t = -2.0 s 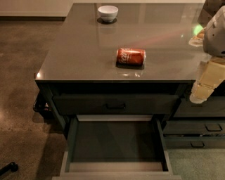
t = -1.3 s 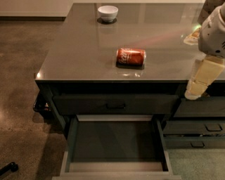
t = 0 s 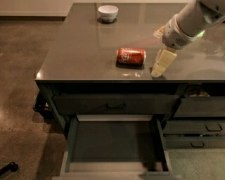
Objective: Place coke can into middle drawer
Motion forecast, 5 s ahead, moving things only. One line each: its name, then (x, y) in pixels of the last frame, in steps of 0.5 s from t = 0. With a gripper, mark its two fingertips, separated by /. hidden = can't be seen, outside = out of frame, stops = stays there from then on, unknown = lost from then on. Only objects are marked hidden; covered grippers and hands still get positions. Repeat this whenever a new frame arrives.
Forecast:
red coke can: (131, 57) (131, 57) (131, 57) (131, 57) (131, 57) (131, 57) (131, 57) (129, 56) (129, 55) (128, 58) (128, 63)
robot gripper: (154, 75)/(154, 35) (149, 68)/(148, 30) (144, 63)/(143, 30) (139, 62)/(138, 30) (135, 60)/(134, 30) (133, 61)/(132, 33) (133, 66)/(133, 40) (131, 65)/(131, 46) (130, 65)/(131, 48) (130, 67)/(130, 51) (131, 72)/(131, 55)

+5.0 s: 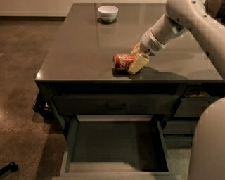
red coke can: (128, 63) (128, 63) (129, 62) (130, 59) (132, 57) (135, 78) (134, 98) (132, 103) (125, 118) (122, 128) (118, 138)
robot gripper: (131, 72)/(131, 55) (131, 73)/(131, 56) (132, 72)/(133, 54) (134, 70)/(135, 51) (136, 68)/(136, 49) (138, 90)/(138, 70) (137, 110)/(137, 90) (135, 115)/(135, 96) (128, 129)/(128, 111) (124, 139)/(125, 121) (120, 148)/(121, 131)

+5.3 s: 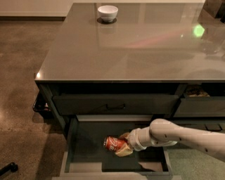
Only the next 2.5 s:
red coke can: (116, 145) (115, 147) (114, 150) stops
robot gripper: (117, 154)/(119, 138) (116, 156)/(118, 141) (115, 159)/(118, 144) stops

